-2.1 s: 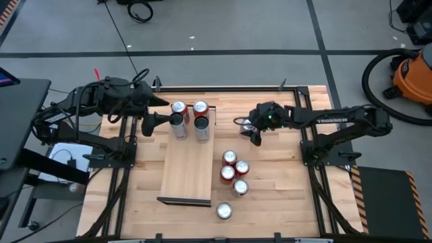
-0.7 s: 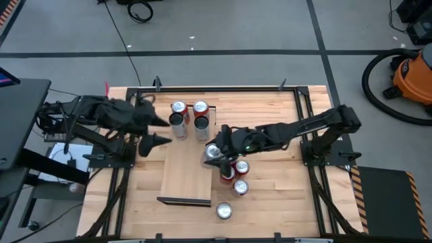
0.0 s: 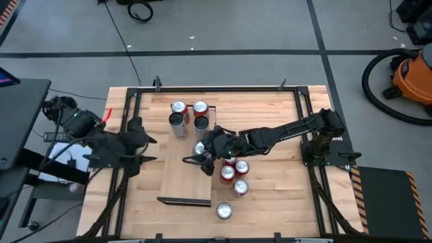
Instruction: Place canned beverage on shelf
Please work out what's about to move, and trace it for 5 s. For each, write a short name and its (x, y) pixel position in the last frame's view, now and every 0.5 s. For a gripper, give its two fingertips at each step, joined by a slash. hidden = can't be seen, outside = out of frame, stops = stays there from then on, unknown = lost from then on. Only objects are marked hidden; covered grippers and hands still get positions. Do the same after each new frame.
silver can with silver top: (200, 152) (201, 152) (201, 153) (200, 152) (200, 153) (200, 152) (196, 148) (192, 145) stops
robot's left gripper: (157, 142)/(157, 158) (176, 154)/(178, 166) (184, 148)/(186, 159) (186, 154)/(189, 164) (188, 154)/(191, 164) (187, 148)/(189, 158) (179, 153)/(180, 164) (178, 147)/(180, 159) (187, 134)/(190, 150) (191, 129)/(193, 146) (189, 133)/(192, 149)
robot's right gripper: (192, 157)/(197, 143) (196, 158)/(201, 143) (192, 158)/(196, 140) (203, 155)/(201, 135) (224, 167)/(220, 150) (213, 166)/(212, 155) (202, 168)/(203, 159) (200, 162)/(200, 153) (212, 163)/(212, 153) stops

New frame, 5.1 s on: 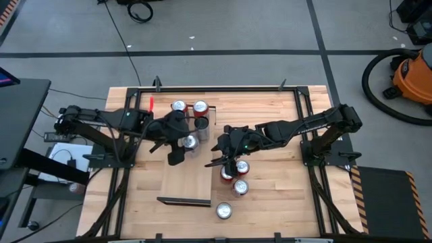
silver can with silver top: (191, 145) (184, 145) (177, 146) stops
robot's left gripper: (189, 134)/(191, 150) (185, 136)/(187, 150) (175, 134)/(177, 148) (174, 133)/(177, 149) (174, 132)/(176, 149) (178, 132)/(180, 149) (177, 132)/(180, 148) (177, 129)/(180, 145) (176, 130)/(177, 146) (175, 117)/(178, 135) (177, 113)/(180, 130)
robot's right gripper: (211, 161)/(212, 151) (210, 159)/(211, 149) (209, 159)/(210, 149) (211, 160)/(211, 150) (210, 156)/(211, 146) (207, 156)/(208, 147) (204, 154)/(205, 144) (202, 148)/(203, 139) (201, 148)/(202, 139) (209, 139)/(213, 130) (206, 132)/(212, 125)

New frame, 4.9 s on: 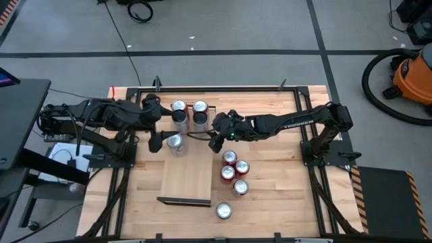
silver can with silver top: (240, 188) (240, 188) (240, 188) (240, 188) (240, 188) (240, 188) (240, 188) (240, 187) (244, 182) hidden (244, 180)
robot's left gripper: (176, 114)/(179, 132) (177, 108)/(183, 123) (176, 106)/(183, 119) (173, 100)/(182, 107) (179, 102)/(186, 115) (181, 111)/(185, 124) (182, 121)/(181, 135) stops
robot's right gripper: (207, 133)/(213, 125) (204, 137)/(208, 129) (225, 151)/(225, 142) (231, 161)/(231, 147) (231, 182)/(227, 167) (221, 206)/(221, 190) (223, 220)/(224, 204) (229, 216)/(229, 200) (240, 202)/(240, 187) (236, 191)/(236, 177) (228, 181)/(229, 167)

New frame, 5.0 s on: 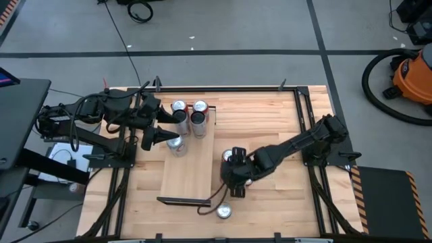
red soda can: (229, 159) (229, 159) (229, 159) (229, 159) (229, 159) (229, 159) (229, 158) (228, 153) (225, 151) (221, 159) (217, 162)
robot's left gripper: (180, 123)/(179, 136) (179, 129)/(181, 140) (173, 133)/(179, 140) (173, 124)/(181, 130) (176, 122)/(183, 131) (174, 132)/(179, 143) (174, 134)/(178, 145) (174, 138)/(176, 149) (188, 141)/(187, 156) (206, 151)/(205, 168) (213, 162)/(209, 179)
robot's right gripper: (228, 181)/(229, 167) (232, 160)/(232, 148) (235, 164)/(230, 152) (232, 161)/(230, 148) (222, 160)/(225, 145) (222, 159)/(228, 145) (226, 163)/(230, 150) (229, 158)/(228, 144) (229, 154)/(224, 138) (231, 167)/(220, 150) (226, 171)/(216, 153)

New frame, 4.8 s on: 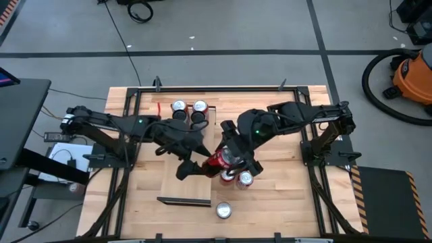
red soda can: (218, 162) (217, 162) (214, 160) (214, 142) (213, 125) (213, 120) (213, 119) (217, 121) (219, 138) (208, 157) (198, 160)
robot's left gripper: (210, 157)/(208, 175) (214, 164)/(209, 180) (213, 160)/(211, 174) (214, 147)/(216, 161) (210, 120)/(218, 134) (208, 116)/(218, 130) (208, 115)/(218, 129) (211, 119)/(219, 137) (201, 126)/(207, 140) (192, 138)/(197, 154) (184, 141)/(190, 157)
robot's right gripper: (227, 171)/(217, 154) (223, 171)/(213, 153) (221, 162)/(214, 140) (236, 138)/(237, 116) (220, 133)/(229, 115) (211, 124)/(223, 111) (204, 118)/(213, 105) (209, 120)/(211, 105) (224, 146)/(219, 130) (204, 169)/(200, 152) (192, 172)/(190, 155)

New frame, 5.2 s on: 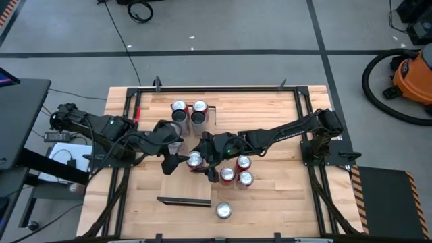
red soda can: (195, 161) (194, 161) (195, 162) (195, 162) (190, 163) (186, 160) (182, 157) stops
robot's left gripper: (183, 141)/(189, 158) (182, 138)/(188, 156) (176, 130)/(181, 149) (168, 124)/(174, 142) (166, 125)/(173, 141) (164, 127)/(171, 143) (163, 130)/(168, 146) (155, 123)/(163, 140) (160, 124)/(168, 142) (163, 130)/(171, 146) (176, 129)/(184, 141)
robot's right gripper: (191, 171)/(190, 154) (189, 167)/(188, 149) (205, 161)/(201, 142) (208, 168)/(205, 156) (205, 178)/(201, 167) (199, 176)/(195, 165) (195, 170)/(192, 159) (192, 166)/(190, 156) (191, 165)/(189, 154) (204, 164)/(201, 154) (226, 191)/(218, 179)

